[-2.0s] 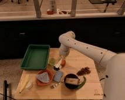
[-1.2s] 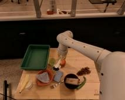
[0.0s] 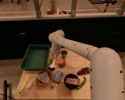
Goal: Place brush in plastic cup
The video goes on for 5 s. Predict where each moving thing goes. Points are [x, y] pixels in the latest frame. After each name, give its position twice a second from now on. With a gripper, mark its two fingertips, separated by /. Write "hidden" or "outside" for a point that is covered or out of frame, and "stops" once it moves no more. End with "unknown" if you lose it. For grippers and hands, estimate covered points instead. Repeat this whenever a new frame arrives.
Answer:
white dish brush: [54, 63] [52, 63] [52, 64] [52, 64] [51, 64] [51, 64] [51, 65] [59, 64] [65, 65] stops
green pear: [52, 62] [52, 62] [52, 62] [52, 62] [52, 62] [52, 62] [52, 62] [54, 62] [54, 60] [53, 59] [52, 59]
red apple: [62, 63] [62, 63] [62, 63] [62, 63] [62, 63] [62, 63] [62, 63] [63, 63] [76, 61] hidden hidden
robot's right gripper: [54, 59]/[53, 59] [53, 59]/[52, 59] [52, 60]/[51, 60] [52, 60]/[51, 60] [51, 61]/[51, 60] [54, 61]/[47, 60] [56, 61]/[44, 60] [55, 61]/[43, 59] stops

